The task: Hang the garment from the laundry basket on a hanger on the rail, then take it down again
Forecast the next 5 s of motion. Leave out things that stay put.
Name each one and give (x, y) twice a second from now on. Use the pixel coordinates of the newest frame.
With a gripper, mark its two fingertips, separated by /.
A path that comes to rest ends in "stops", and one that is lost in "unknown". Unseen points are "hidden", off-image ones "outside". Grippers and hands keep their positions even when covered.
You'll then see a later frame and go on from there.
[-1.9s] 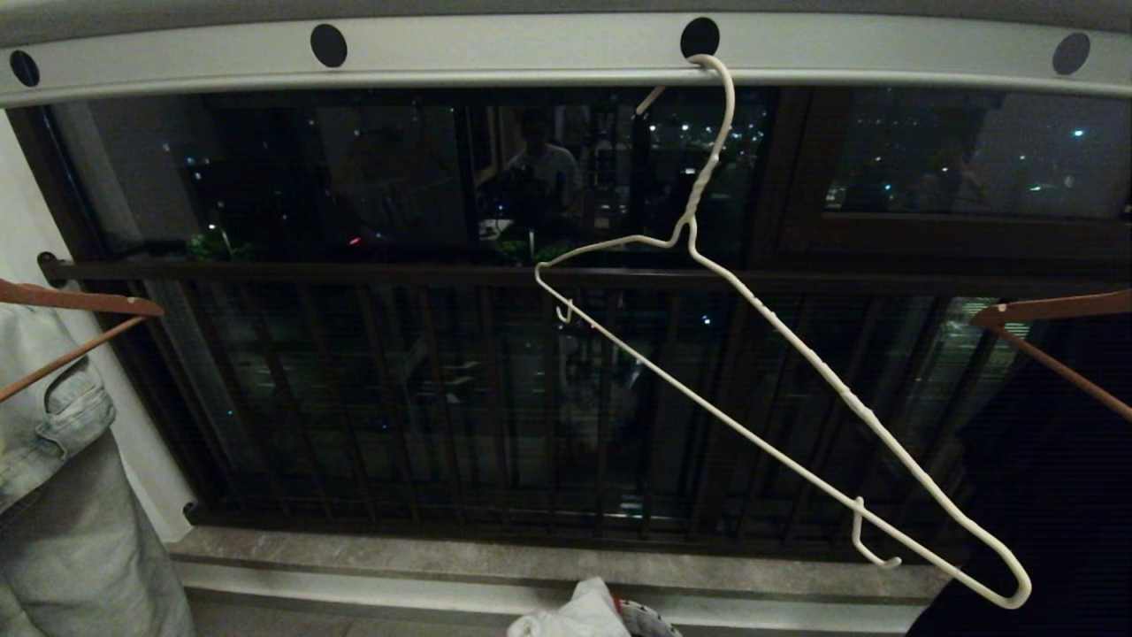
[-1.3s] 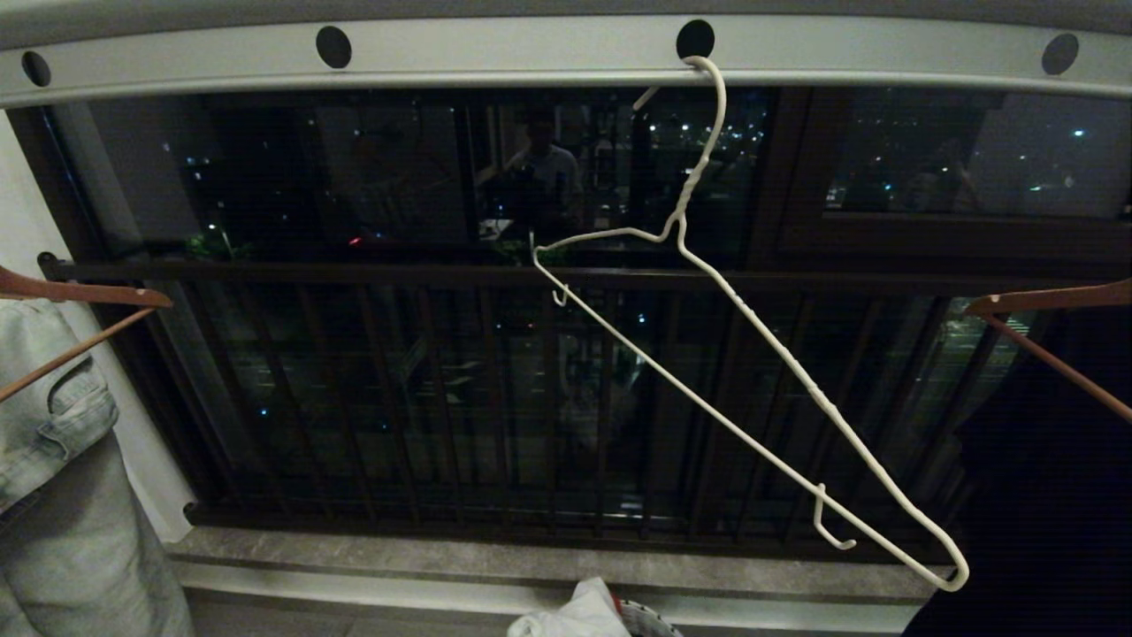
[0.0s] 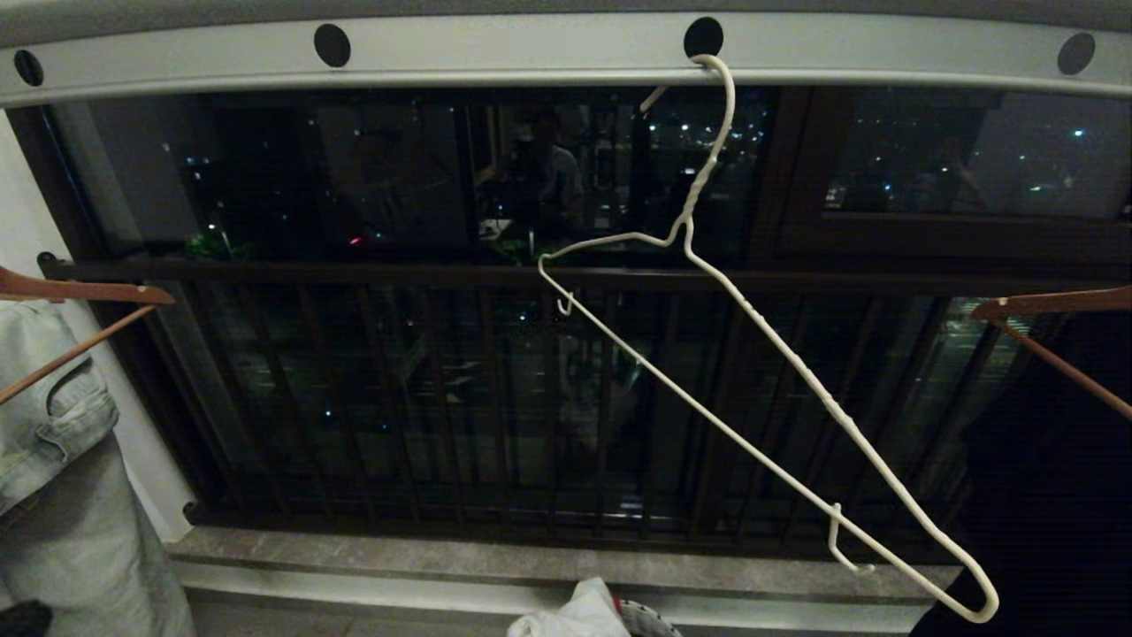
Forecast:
white wire hanger: (748, 343) (749, 340) (739, 345) (741, 344) (743, 343) hidden (723, 349) (692, 354) (681, 354) (659, 354) hidden
robot's left gripper: (41, 596)/(45, 599) (249, 365)/(251, 367) (517, 333)/(523, 335) (594, 253)/(728, 261) (654, 278)/(834, 290) (654, 300)/(825, 319) (604, 323)/(757, 344) (592, 345)/(743, 370) (642, 360)/(689, 368) (639, 377)/(649, 378) (619, 353)/(629, 354)

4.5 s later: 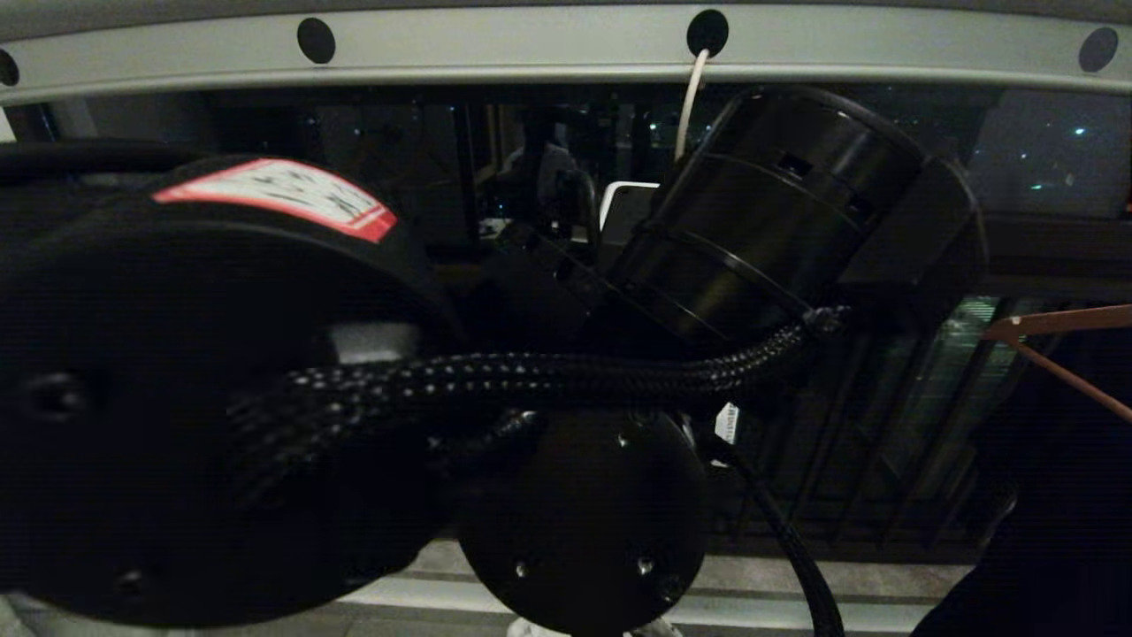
white wire hanger: (658, 354) hidden hidden hidden (605, 324) (597, 314) (585, 301) (574, 304) (601, 310) (598, 318) (558, 339)
robot's left gripper: (637, 375)/(647, 377) (619, 352)/(629, 353) (608, 340)/(618, 341) (610, 344)/(620, 345) (624, 346)/(634, 347) (628, 341)/(638, 342) (607, 317)/(618, 316) (596, 318)/(607, 318) (628, 336)/(639, 336) (629, 330)/(641, 331) (574, 422)/(585, 425)

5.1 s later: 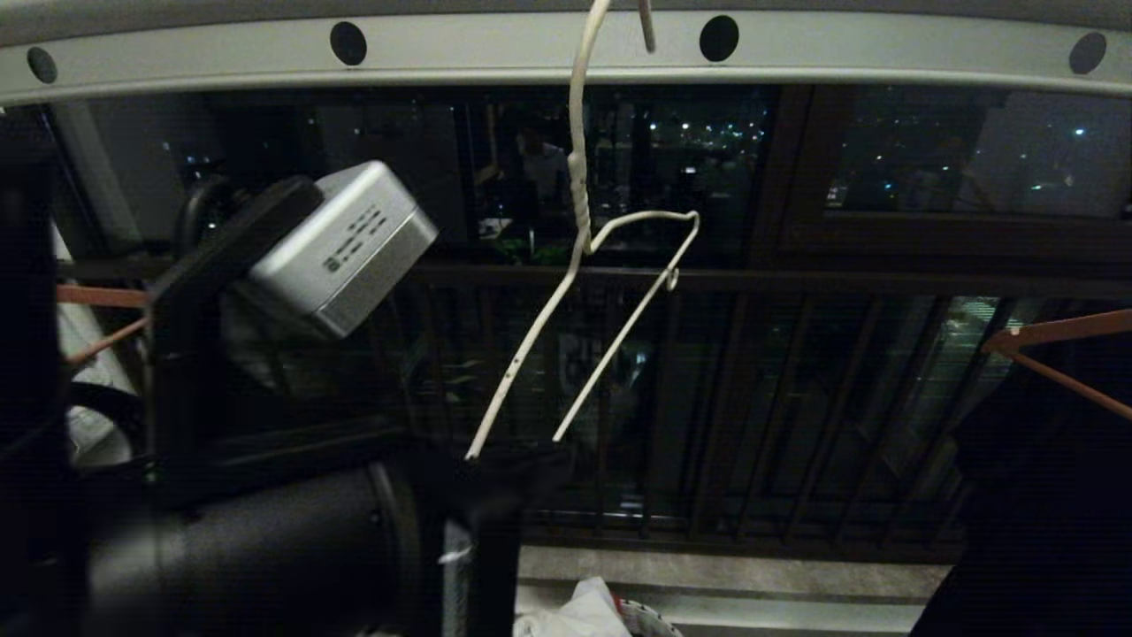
white wire hanger: (552, 341) (538, 394) (524, 446) (516, 472) (512, 479) (506, 479) (499, 471) (495, 465) (495, 467) stops
white T-shirt with blue print: (573, 618) (573, 618) (573, 618) (573, 618) (573, 618) (573, 616) (574, 612) (577, 608) (580, 602) (584, 593) (589, 582)
robot's left gripper: (564, 446)/(575, 451) (496, 478)/(503, 484) (491, 529)/(495, 536) (475, 526)/(478, 533) (478, 528)/(481, 534) (477, 536)/(480, 543) (470, 529)/(473, 536) stops

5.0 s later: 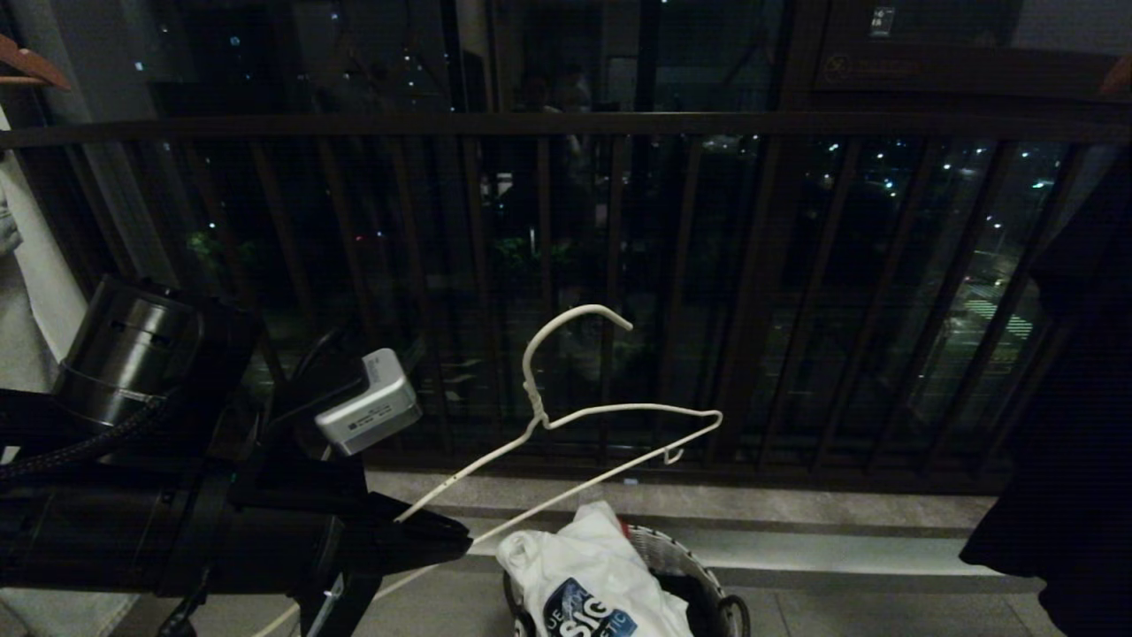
white T-shirt with blue print: (589, 582) (598, 572) (604, 560) (605, 559) (605, 559) (605, 559) (605, 559) (605, 558) (605, 556) (607, 543) (608, 531)

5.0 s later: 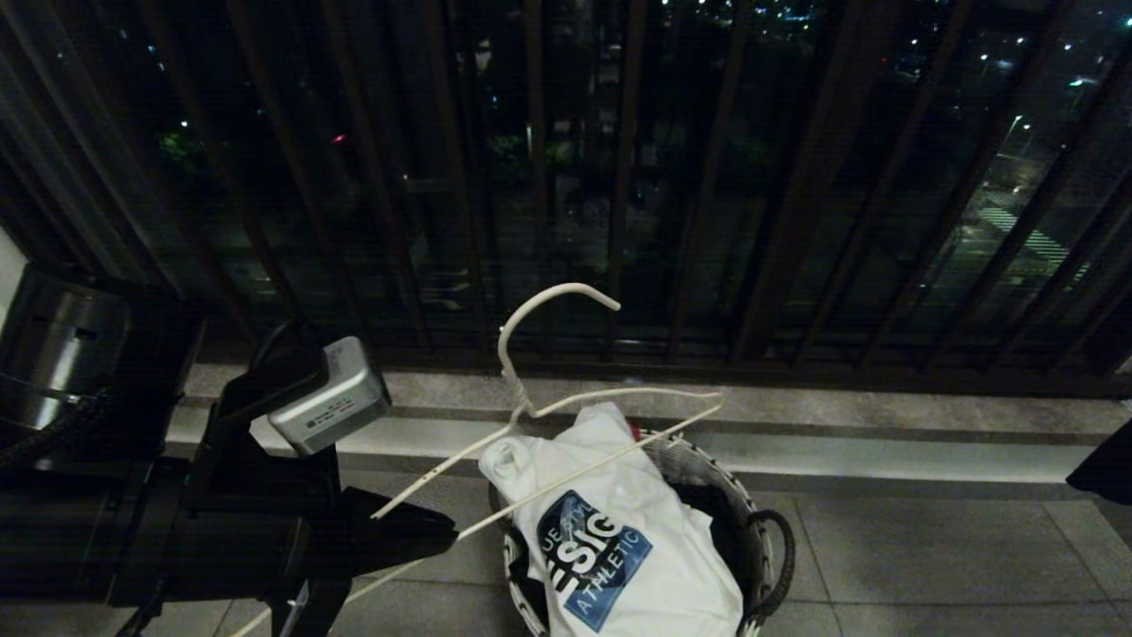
white wire hanger: (483, 467) (482, 466) (482, 465) (483, 465) (418, 430) (368, 403) (324, 354) (283, 315) (265, 297) (259, 290) (257, 288)
white T-shirt with blue print: (608, 531) (612, 520) (615, 510) (617, 502) stops
robot's left gripper: (452, 525)/(455, 533) (451, 525)/(454, 533) (451, 526)/(454, 534) (453, 525)/(457, 533) (424, 492)/(428, 499) (364, 464)/(368, 470) (336, 422)/(341, 426) (288, 371)/(293, 374) (274, 358)/(279, 361) stops
robot's right gripper: outside outside outside outside outside outside (1067, 516)/(1069, 516) (780, 421)/(782, 421) (624, 412)/(630, 409) (548, 439)/(598, 414) (505, 430)/(571, 396)

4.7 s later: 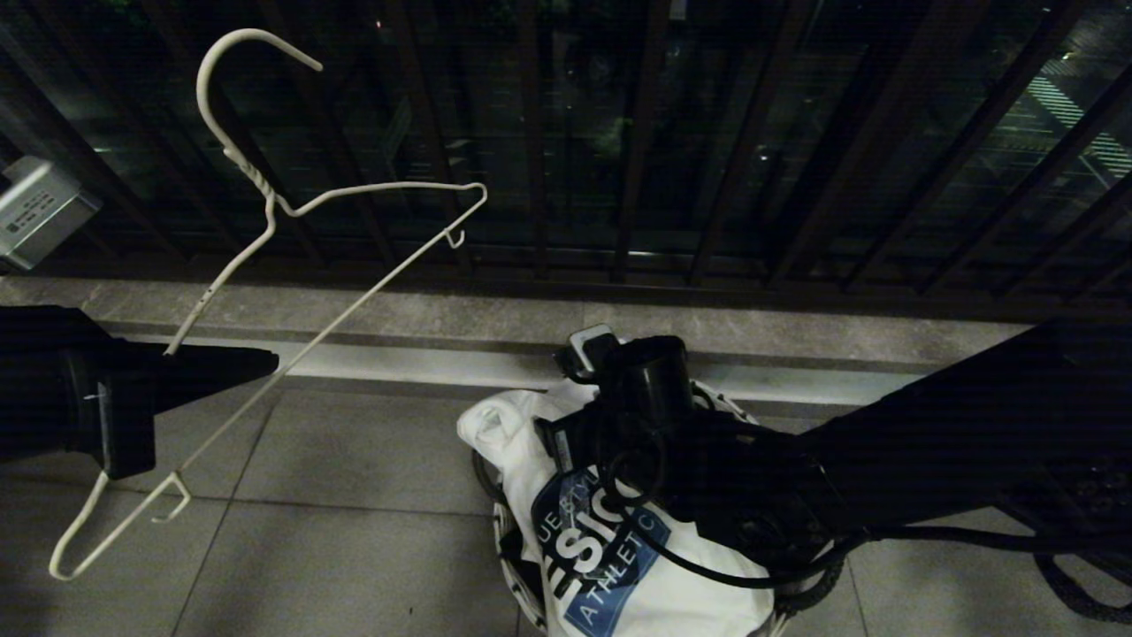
robot's right gripper: (524, 429)/(583, 401) (498, 422)/(566, 384) (476, 449)/(551, 402) (487, 445)/(561, 401) (523, 444)/(596, 403) (542, 426)/(618, 387) (522, 417)/(602, 380) (505, 443)/(585, 399) (500, 445)/(573, 399) (507, 421)/(576, 378) (498, 393)/(567, 353)

